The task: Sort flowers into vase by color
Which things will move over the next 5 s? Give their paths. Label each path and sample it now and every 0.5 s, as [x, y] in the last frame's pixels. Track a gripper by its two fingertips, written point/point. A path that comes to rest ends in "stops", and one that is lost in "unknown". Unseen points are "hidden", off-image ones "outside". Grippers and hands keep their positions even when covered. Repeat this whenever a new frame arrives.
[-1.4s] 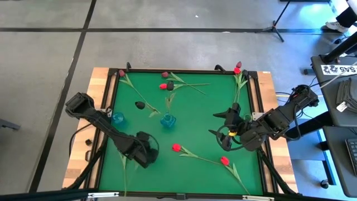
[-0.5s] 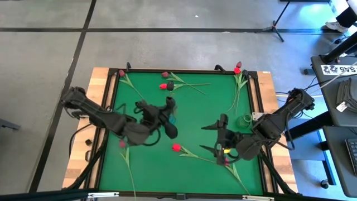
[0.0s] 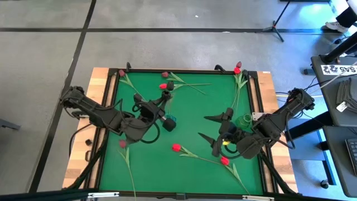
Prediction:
black tulip: [167, 106] [169, 108] [172, 110] [174, 113] [177, 114] [181, 111] stops
black tulip: [239, 89] [239, 89] [239, 89] [239, 89] [239, 89] [239, 89] [239, 89] [239, 89] [239, 89] [234, 90] [223, 92]
red tulip: [238, 87] [238, 87] [238, 87] [238, 87] [238, 87] [238, 87] [238, 87] [238, 87] [237, 87] [231, 88] [215, 89]
purple tulip: [237, 82] [237, 82] [237, 82] [237, 82] [237, 82] [237, 82] [237, 82] [237, 82] [237, 82] [233, 82] [223, 84]
robot's left gripper: [168, 95]/[169, 95] [171, 99]/[171, 100] [171, 101]/[172, 101] [171, 108]/[175, 113] [160, 116]/[166, 121] [159, 89]/[165, 93] [144, 57]/[152, 60] [146, 60]/[153, 66] [142, 55]/[149, 60] [144, 53]/[151, 59] [146, 58]/[153, 65]
robot's right gripper: [198, 133]/[204, 118] [199, 130]/[206, 116] [198, 137]/[203, 122] [203, 145]/[205, 129] [211, 140]/[213, 125] [211, 115]/[217, 103] [220, 83]/[230, 78] [234, 72]/[242, 72] [241, 79]/[244, 79] [230, 87]/[232, 87] [230, 83]/[232, 84]

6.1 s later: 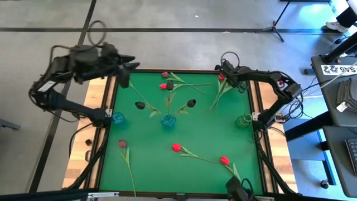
black tulip: [225, 90] [223, 79] [218, 102] [206, 136] [183, 143] [171, 126] [164, 119] [162, 118] [163, 117] stops
robot's left gripper: [135, 59]/[139, 64] [137, 82]/[138, 88] [138, 112]/[133, 119] [140, 108]/[138, 113] [139, 116]/[135, 121] [135, 112]/[132, 118] [136, 110]/[133, 116] [135, 109]/[132, 115] [136, 107]/[133, 114] stops
robot's right gripper: [232, 81]/[232, 82] [226, 62]/[226, 62] [216, 84]/[216, 84] [202, 132]/[202, 132] [180, 140]/[180, 139] [167, 120]/[167, 120] [161, 115]/[161, 114] [159, 114]/[159, 113] [159, 117]/[159, 117] [161, 116]/[164, 108] [165, 119]/[170, 106]

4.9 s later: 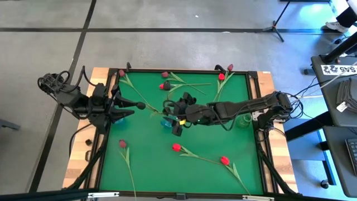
black tulip: [166, 114] [159, 118] [153, 114] stops
red tulip: [218, 90] [218, 90] [218, 90] [218, 90] [218, 90] [218, 90] [217, 90] [210, 85] [216, 85] [242, 85] [257, 87]
robot's left gripper: [136, 105]/[134, 112] [136, 103]/[134, 110] [133, 91]/[134, 99] [131, 77]/[134, 85] [122, 62]/[127, 68] [117, 49]/[122, 53] [118, 42]/[124, 47] [122, 53]/[125, 59] [116, 62]/[117, 70] [116, 72]/[115, 80] [121, 90]/[117, 98]
robot's right gripper: [163, 117]/[168, 105] [174, 113]/[179, 101] [196, 86]/[206, 79] [207, 69]/[218, 66] [217, 77]/[226, 76] [213, 80]/[221, 80] [217, 82]/[220, 82] [210, 74]/[210, 74] [215, 75]/[215, 75] [243, 75]/[243, 75] [262, 77]/[262, 77]

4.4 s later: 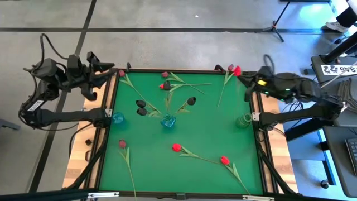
red tulip: [238, 85] [258, 85] [251, 95] [249, 98] [247, 101] [245, 104] stops
robot's left gripper: [115, 66]/[114, 73] [120, 86]/[117, 94] [128, 91]/[123, 99] [124, 91]/[119, 99] [125, 92]/[120, 101] [125, 92]/[121, 101] [125, 93]/[121, 101] [125, 93]/[122, 101] [130, 93]/[126, 101] [131, 93]/[128, 101] [132, 98]/[128, 106]
robot's right gripper: [238, 76]/[238, 76] [259, 76]/[259, 76] [252, 85]/[252, 85] [250, 95]/[251, 91] [256, 100]/[259, 92] [254, 112]/[254, 107] [242, 119]/[242, 115] [235, 158]/[234, 151] [243, 171]/[247, 165] [228, 171]/[232, 166] [227, 169]/[230, 164]

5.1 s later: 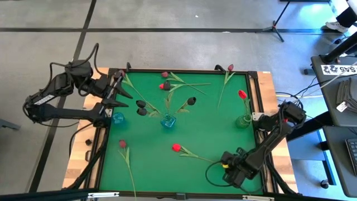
red tulip: [234, 173] [234, 173] [231, 160] [233, 121] [254, 100] [254, 102] [249, 109] [248, 112] stops
red tulip: [194, 155] [194, 155] [189, 146] stops
robot's left gripper: [132, 99]/[128, 107] [129, 100]/[125, 108] [125, 100]/[121, 107] [125, 99]/[121, 106] [125, 98]/[120, 106] [124, 97]/[120, 105] [126, 94]/[122, 102] stops
robot's right gripper: [227, 170]/[230, 164] [226, 165]/[226, 164] [218, 150]/[219, 149] [230, 113]/[230, 113] [257, 87]/[257, 87] [259, 87]/[259, 86] [248, 107]/[248, 104] [252, 113]/[253, 102] [248, 114]/[248, 101] [230, 131]/[229, 117] [209, 146]/[210, 132]

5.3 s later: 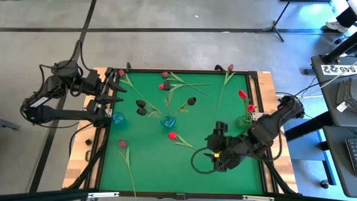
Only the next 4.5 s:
red tulip: [190, 146] [190, 146] [190, 146] [190, 146] [190, 146] [190, 146] [190, 146] [193, 146] [205, 150] [223, 159]
robot's left gripper: [126, 93]/[123, 100] [126, 92]/[123, 99] [125, 92]/[122, 100] [125, 93]/[122, 100] [125, 93]/[122, 99] [125, 93]/[122, 99] [125, 93]/[122, 99] [127, 87]/[125, 93] stops
robot's right gripper: [204, 153]/[205, 140] [203, 160]/[206, 148] [197, 115]/[206, 108] [211, 132]/[219, 123] [195, 155]/[198, 147] [195, 151]/[197, 145] [190, 150]/[192, 144] [189, 147]/[190, 143] [206, 151]/[206, 151] [222, 165]/[223, 160]

